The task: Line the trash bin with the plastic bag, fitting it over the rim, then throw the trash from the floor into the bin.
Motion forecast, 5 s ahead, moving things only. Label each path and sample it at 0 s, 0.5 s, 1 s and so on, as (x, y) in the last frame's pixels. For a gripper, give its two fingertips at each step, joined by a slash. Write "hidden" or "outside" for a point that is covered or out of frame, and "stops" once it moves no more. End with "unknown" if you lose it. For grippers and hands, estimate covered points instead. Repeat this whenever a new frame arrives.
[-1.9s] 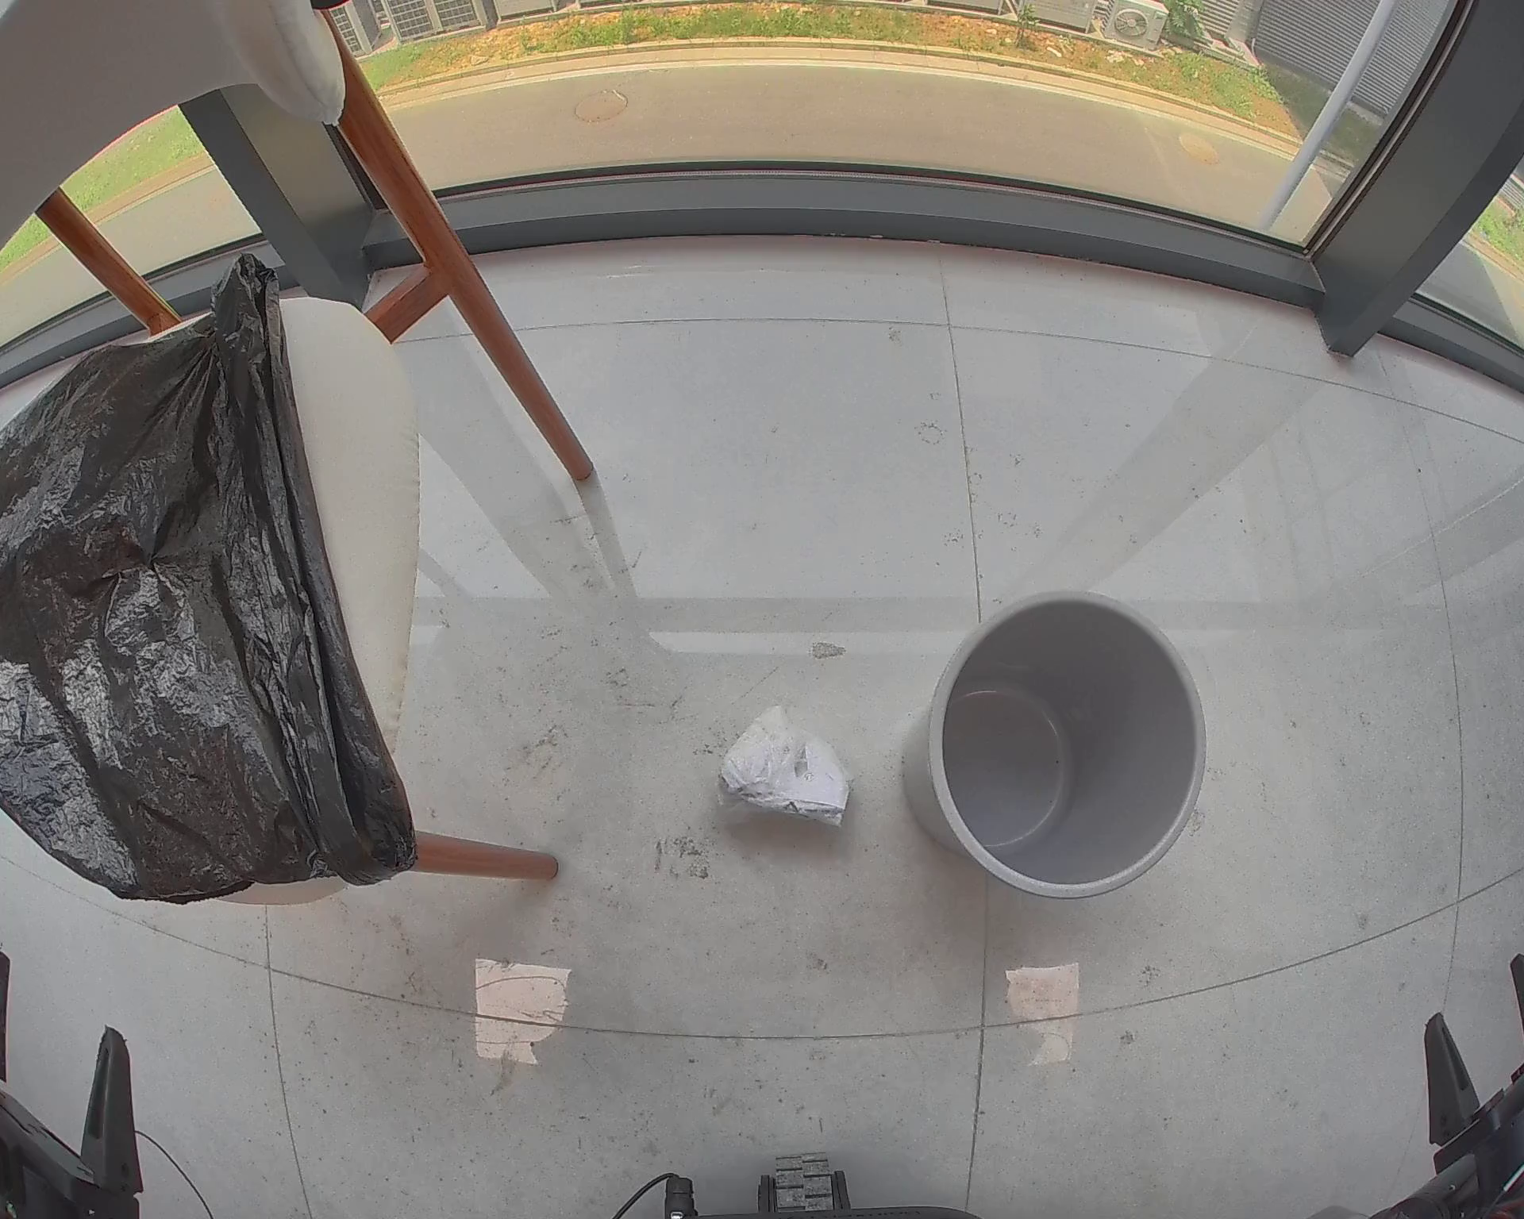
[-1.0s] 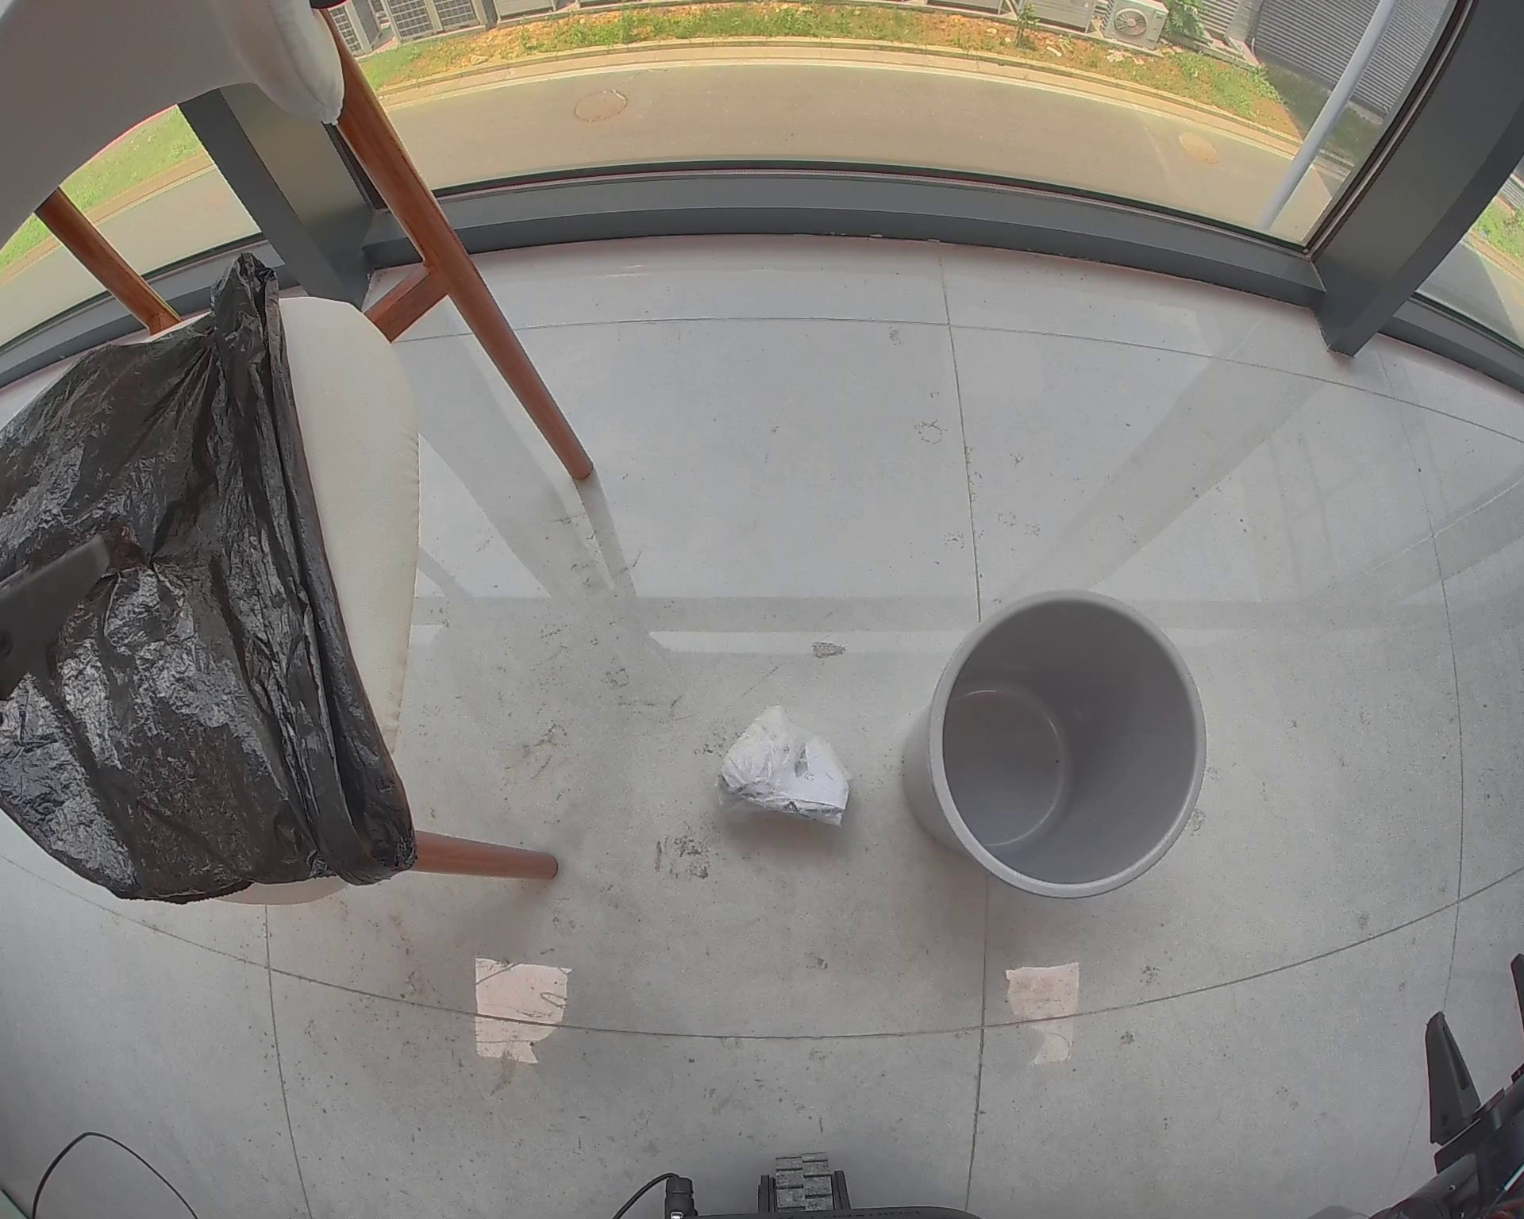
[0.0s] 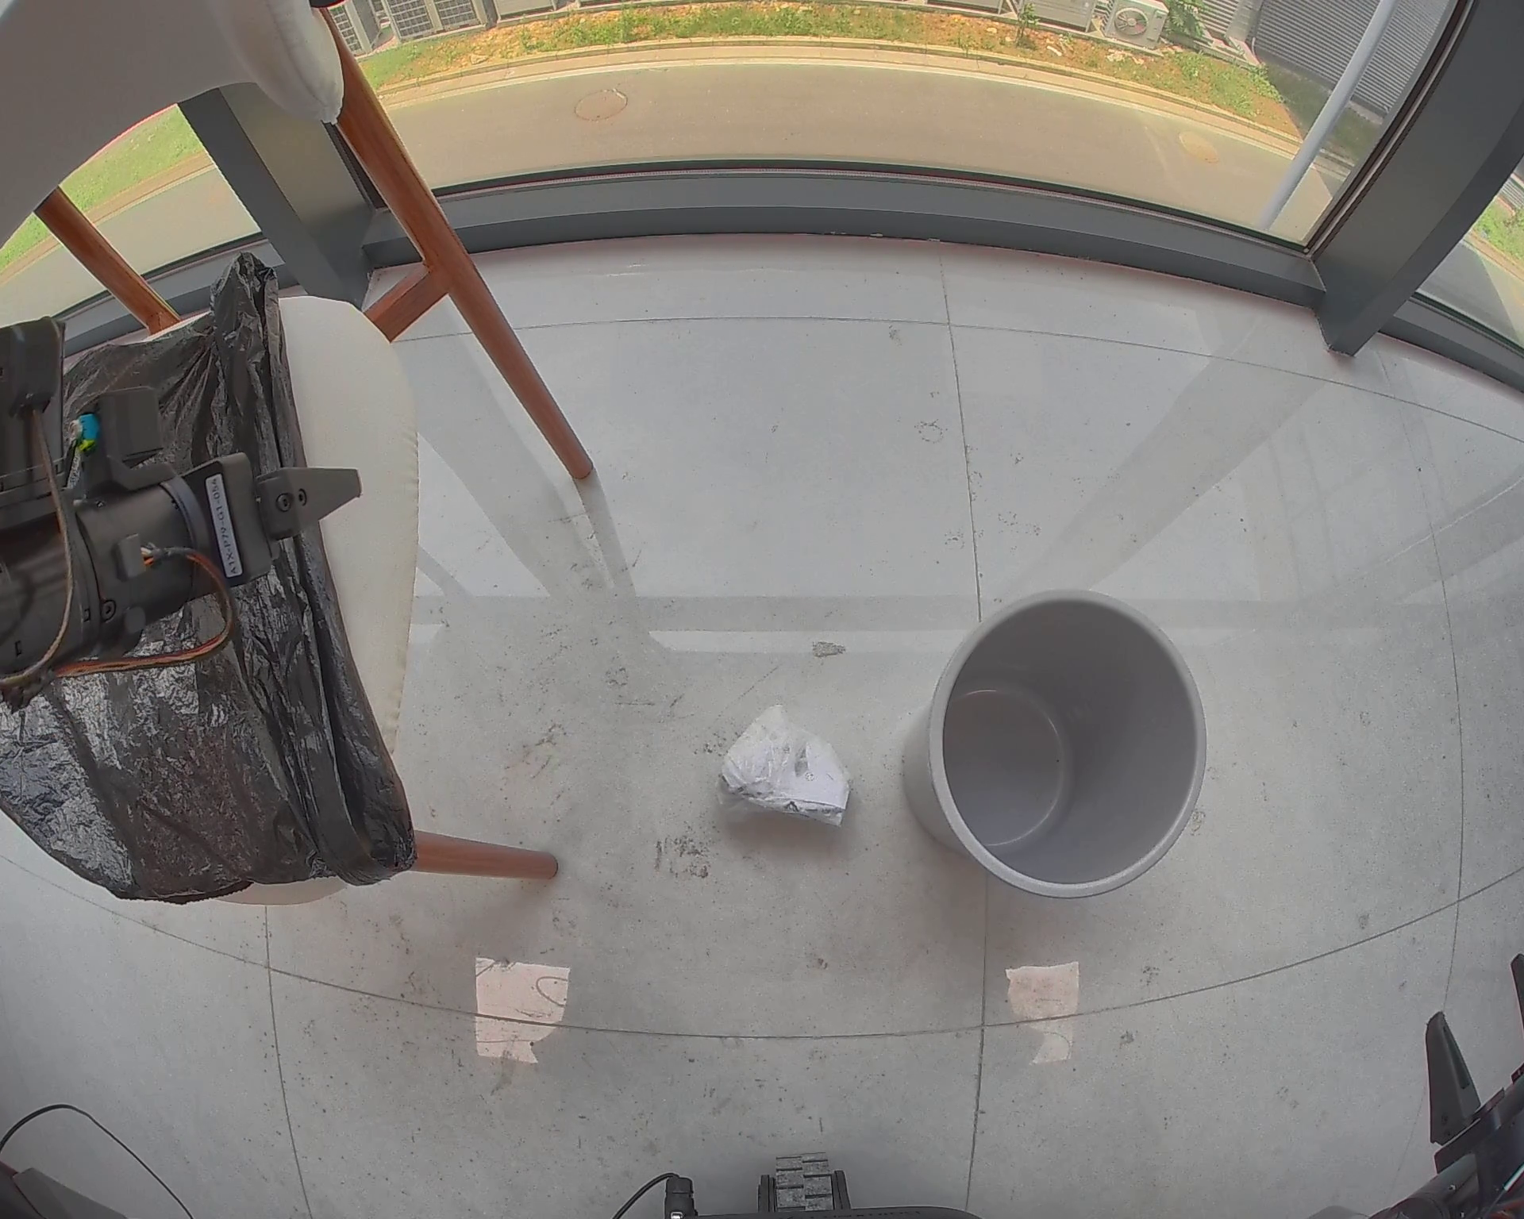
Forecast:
black plastic bag: (176, 614) (174, 614) (173, 614) (171, 614) (177, 616) (180, 617) (208, 649) (220, 678) (218, 731) (245, 646) (351, 633)
robot's left gripper: (238, 525)/(356, 486) (257, 516)/(381, 484) (251, 520)/(376, 489) (249, 539)/(374, 508) (274, 545)/(356, 526) (309, 538)/(323, 535) (331, 537)/(340, 530) (294, 531)/(297, 524) (303, 541)/(296, 528) (237, 587)/(218, 576) (295, 709)/(267, 700)

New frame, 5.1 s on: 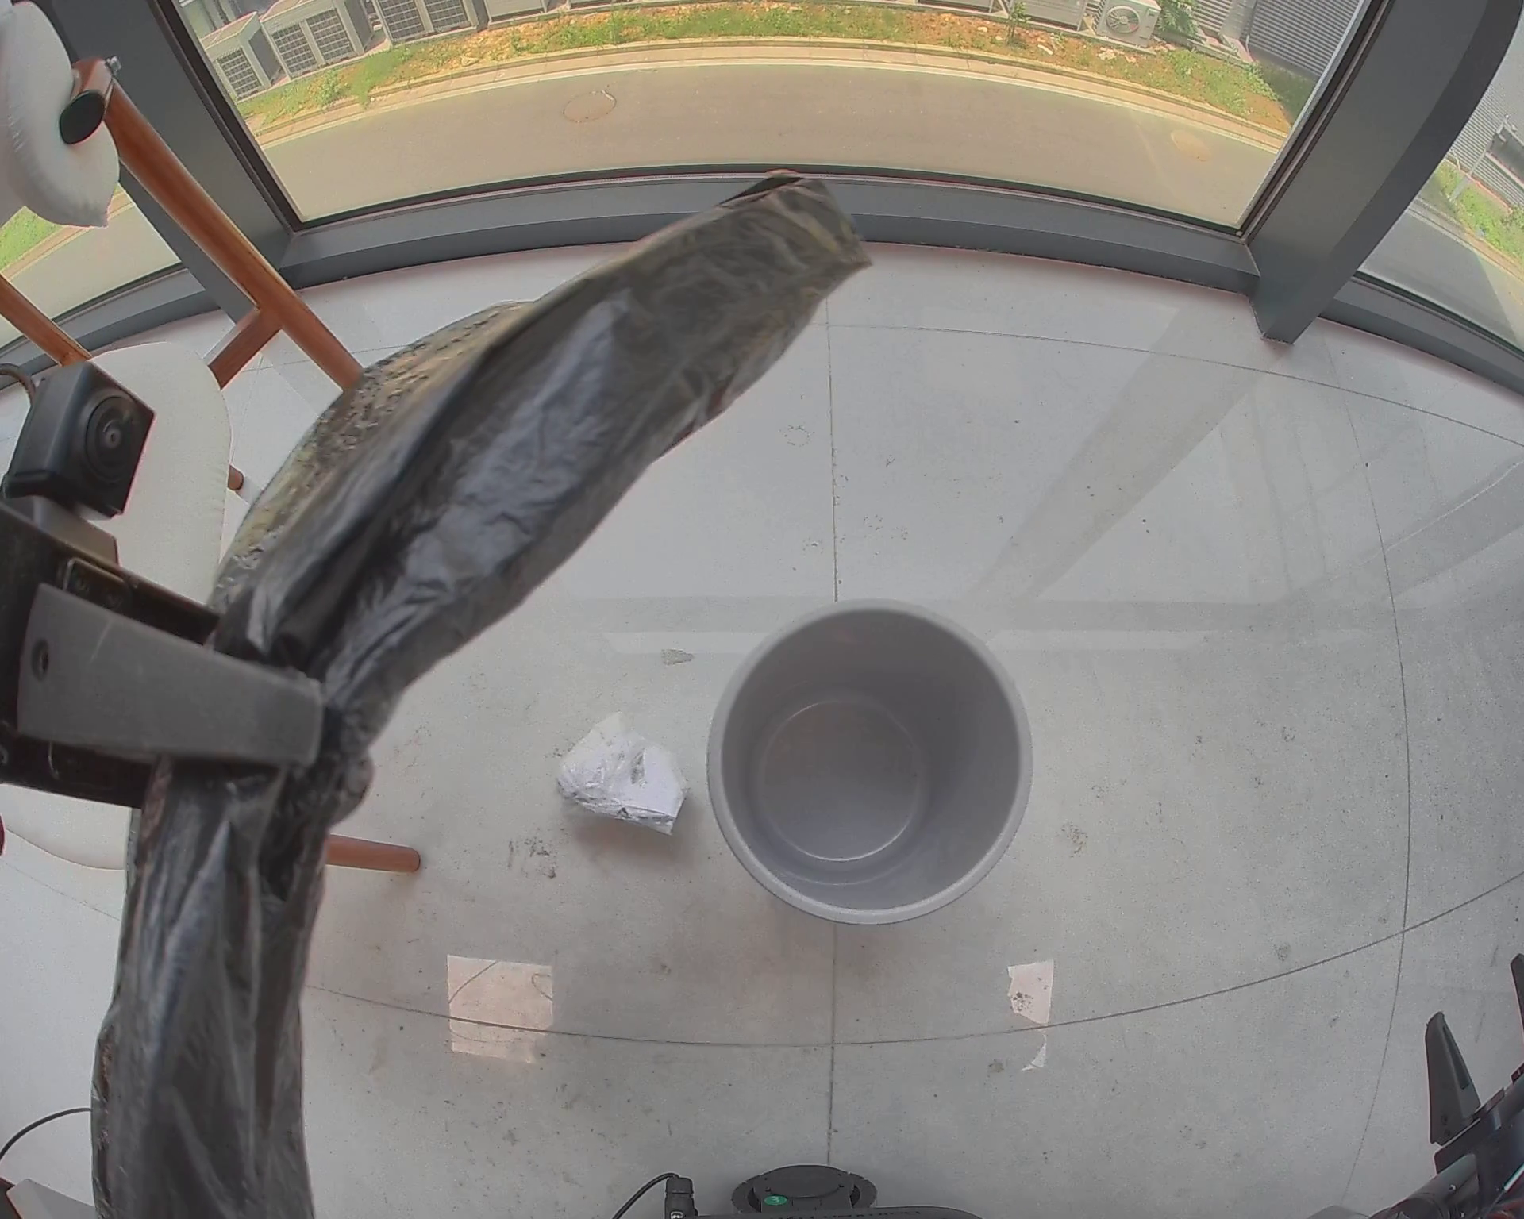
black plastic bag: (376, 636) (519, 681) (633, 738) (613, 762) (608, 734) (614, 677) (651, 713) (683, 830) (704, 852) (717, 818) (721, 792)
robot's left gripper: (327, 718)/(298, 709) (512, 635)/(496, 628) (571, 661)/(562, 658) (534, 686)/(528, 683) (545, 514)/(542, 510) (528, 434)/(527, 430) (589, 596)/(591, 596) (688, 875)/(691, 879) (698, 788)/(705, 788) (746, 769)/(755, 772) (719, 759)/(726, 768)

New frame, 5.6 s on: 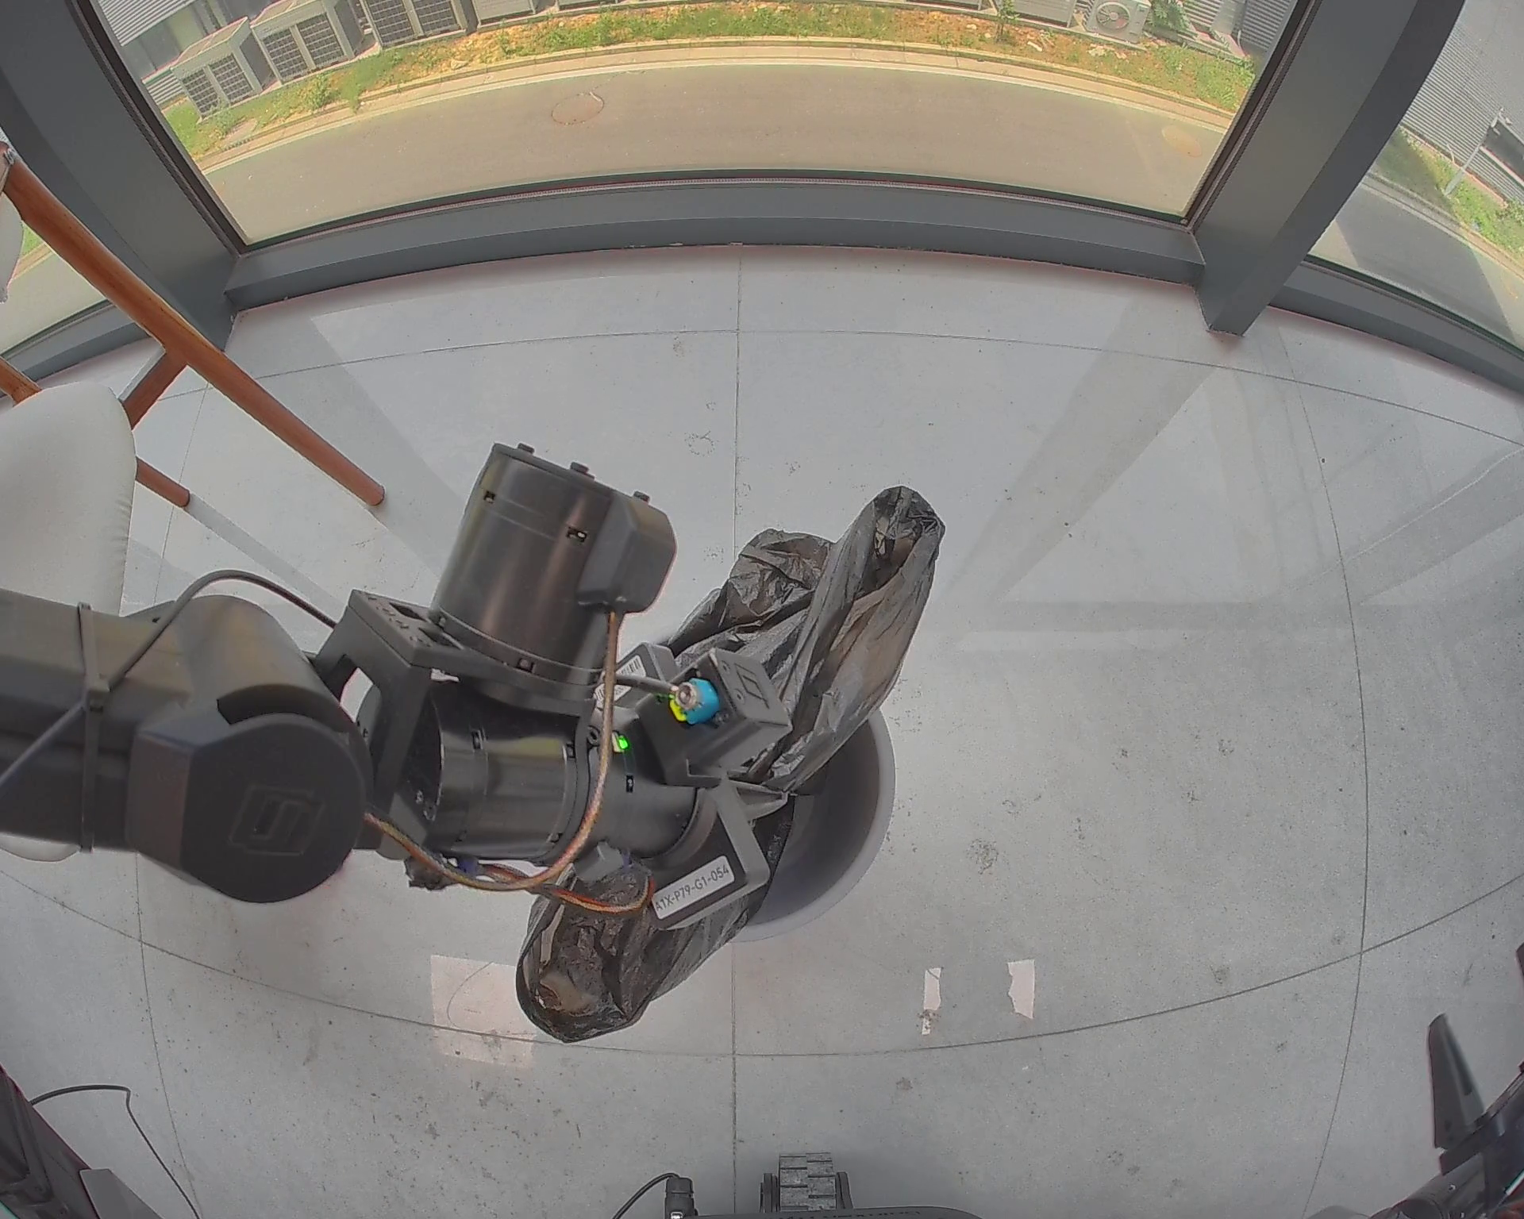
black plastic bag: (726, 762) (735, 767) (744, 773) (750, 791) (750, 794) (745, 795) (745, 795) (753, 800) (778, 794) (793, 789) (794, 791)
robot's left gripper: (771, 787)/(777, 799) (771, 806)/(776, 817) (785, 805)/(791, 816) (792, 834)/(798, 846) (789, 843)/(795, 855) (789, 843)/(794, 855) (786, 830)/(792, 842) (787, 837)/(793, 848) (827, 823)/(833, 832) (809, 802)/(856, 869) (795, 755)/(891, 876)
robot's right gripper: (1436, 1018)/(1519, 953) (1506, 825)/outside (1224, 666)/(1295, 714) (955, 700)/(1068, 745) (901, 692)/(1019, 736) (876, 689)/(994, 732) (862, 711)/(981, 749) (895, 747)/(914, 753) (894, 737)/(899, 739) (949, 760)/(954, 762) (951, 775)/(956, 776)

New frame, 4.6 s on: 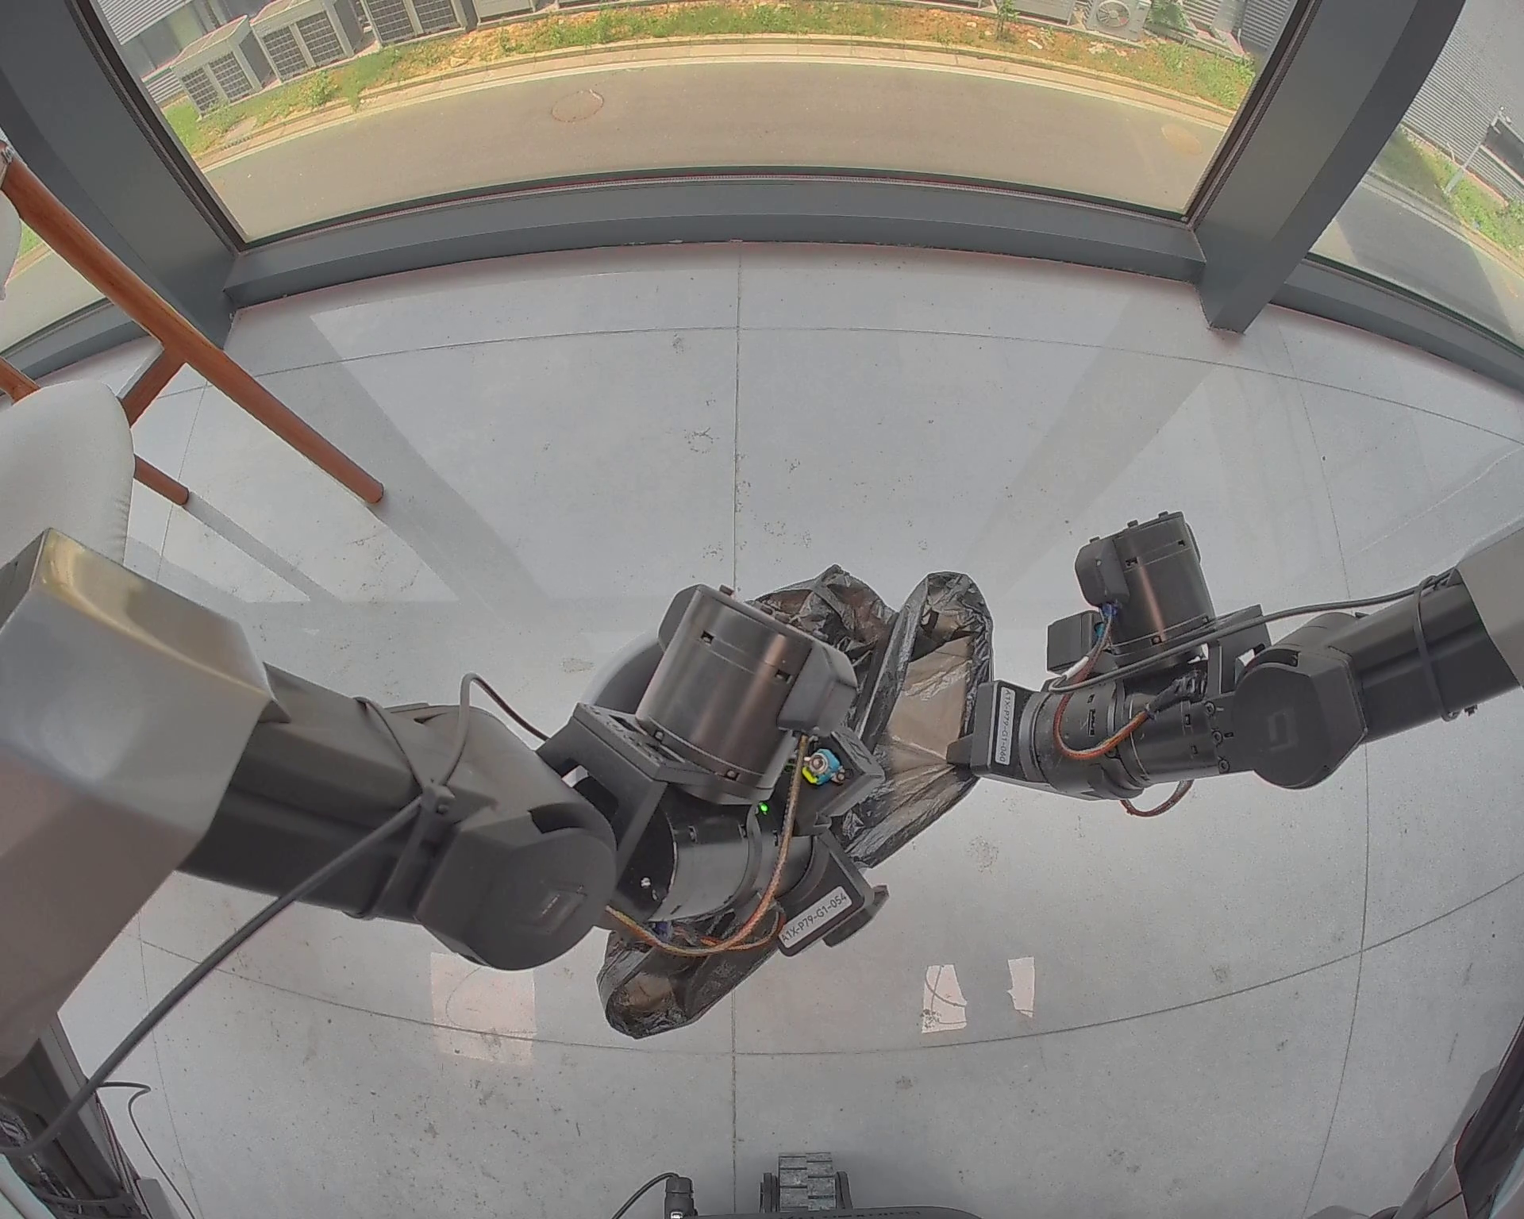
black plastic bag: (795, 788) (793, 791) (791, 795) (790, 796) (788, 798) (791, 805) (787, 805) (788, 807) (766, 792) (738, 764) (721, 719)
robot's left gripper: (794, 781)/(874, 892) (797, 743)/(900, 858) (785, 724)/(902, 830) (780, 733)/(892, 834) (768, 720)/(882, 816) (768, 707)/(888, 797) (772, 714)/(890, 802) (818, 767)/(841, 784) (812, 736)/(818, 740) (627, 618)/(634, 621) (617, 558)/(623, 560)
robot's right gripper: (951, 761)/(956, 762) (953, 779)/(958, 780) (953, 786)/(958, 787) (953, 785)/(958, 786) (953, 789)/(958, 790) (962, 800)/(967, 801) (953, 802)/(958, 803) (957, 798)/(963, 799) (968, 800)/(973, 800) (961, 806)/(966, 806) (935, 712)/(940, 713)

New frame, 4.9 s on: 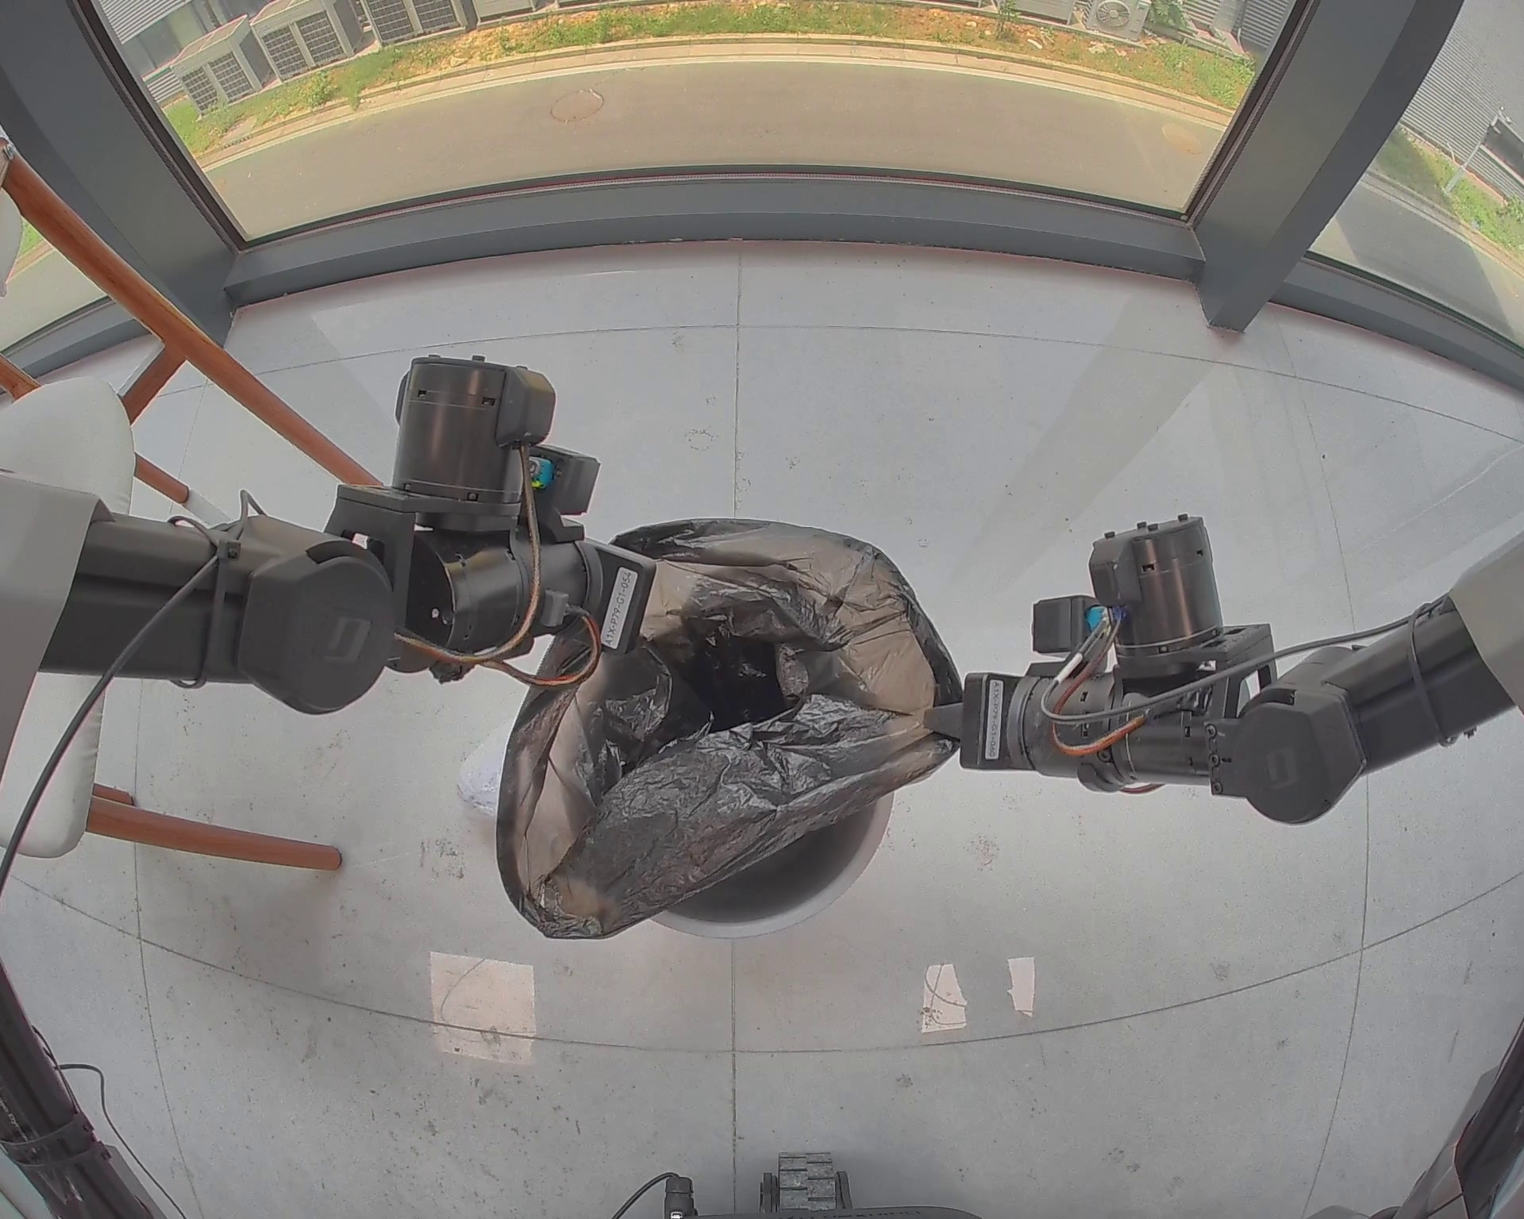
black plastic bag: (717, 714) (741, 736) (738, 745) (734, 741) (734, 742) (737, 745) (747, 750) (757, 755) (753, 774) (729, 755) (712, 743)
robot's left gripper: (614, 570)/(620, 572) (630, 570)/(636, 572) (630, 585)/(637, 587) (621, 583)/(627, 585) (623, 586)/(629, 588) (624, 589)/(630, 591) (622, 595)/(628, 597) (620, 596)/(626, 598) (616, 605)/(621, 606) (606, 598)/(612, 600) (560, 589)/(566, 591)
robot's right gripper: (927, 727)/(932, 727) (981, 725)/(986, 725) (954, 752)/(998, 751) (880, 821)/(981, 841) (804, 808)/(906, 862) (759, 762)/(856, 829) (837, 837)/(842, 839) (874, 860)/(879, 863) (875, 902)/(888, 909) (882, 848)/(987, 911) (969, 776)/(1063, 856)

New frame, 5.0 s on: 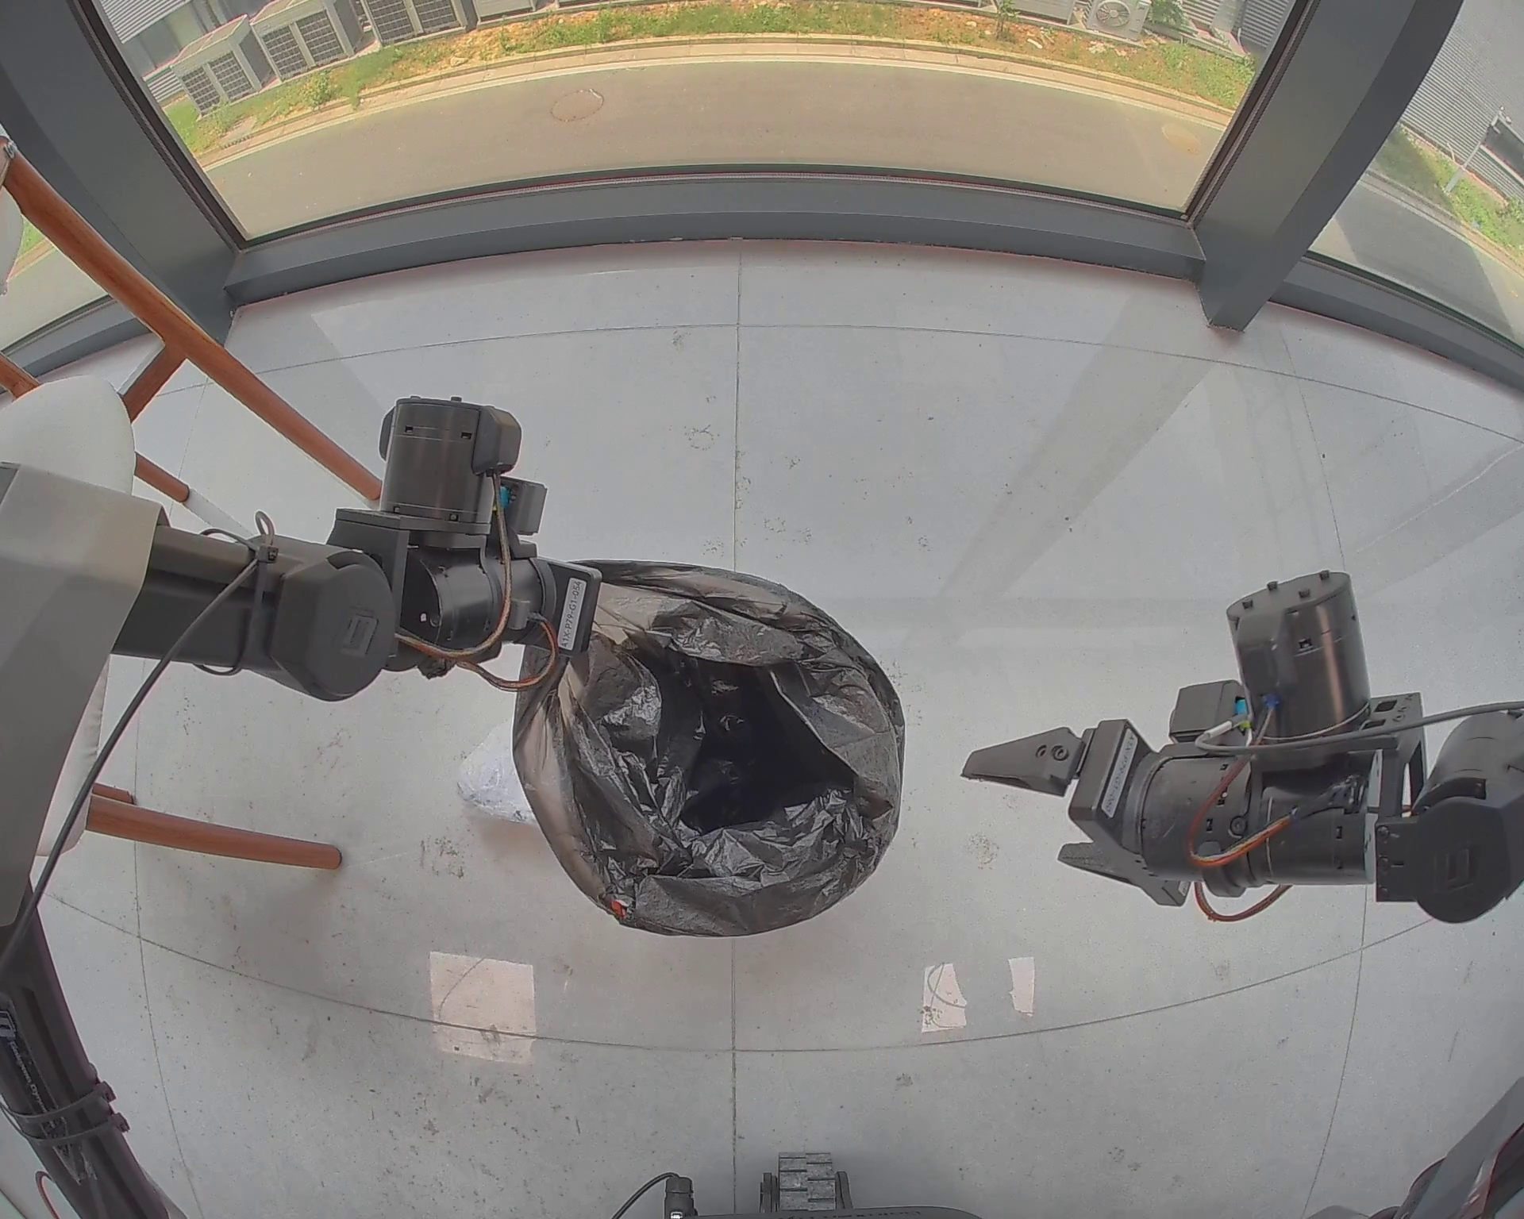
black plastic bag: (712, 743) (712, 750) (712, 750) (712, 752) (712, 755) (725, 754) (745, 753) (821, 763) (851, 770) stops
robot's left gripper: (560, 589)/(566, 591) (492, 542)/(616, 568) (451, 578)/(575, 610) (451, 590)/(563, 622) (432, 606)/(541, 634) (380, 551)/(491, 570) (375, 613)/(487, 630) (453, 675)/(568, 678) (520, 737)/(629, 745) (531, 776)/(632, 783) (540, 793)/(635, 799)
robot's right gripper: (969, 776)/(1063, 856) (1081, 731)/(1155, 824) (1188, 752)/(1243, 847) (1205, 736)/(1255, 835) (1207, 740)/(1257, 838) (1222, 758)/(1270, 854) (1221, 783)/(1269, 875) (1216, 792)/(1266, 882) stops

